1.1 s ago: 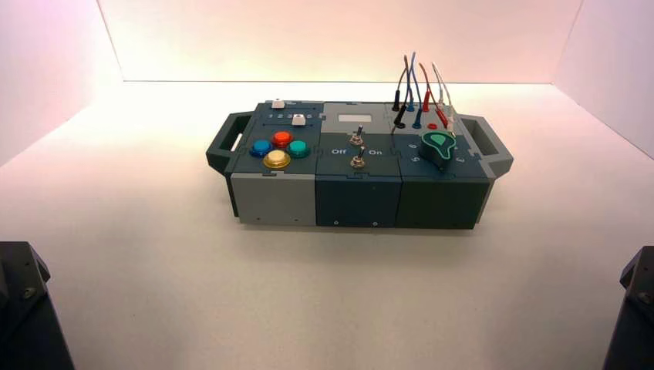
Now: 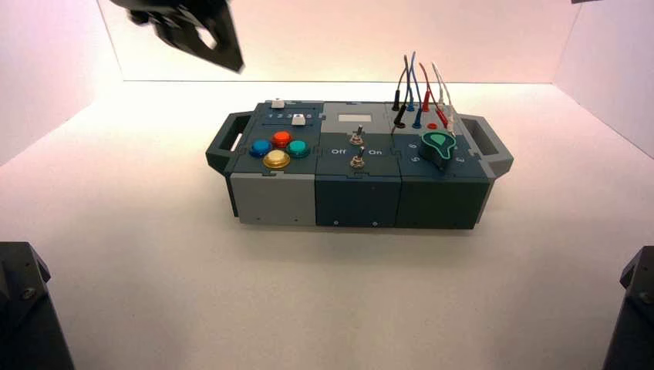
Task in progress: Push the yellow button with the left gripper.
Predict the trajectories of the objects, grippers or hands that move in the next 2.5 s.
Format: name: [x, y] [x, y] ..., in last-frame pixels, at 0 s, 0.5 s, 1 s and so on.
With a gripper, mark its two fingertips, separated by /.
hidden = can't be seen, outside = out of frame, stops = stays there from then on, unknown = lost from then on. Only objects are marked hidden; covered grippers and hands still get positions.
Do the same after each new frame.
robot's left gripper: [234, 67]/[234, 67] [270, 119]/[270, 119] [283, 148]/[283, 148] [283, 154]/[283, 154] [284, 159]/[284, 159] [261, 126]/[261, 126]

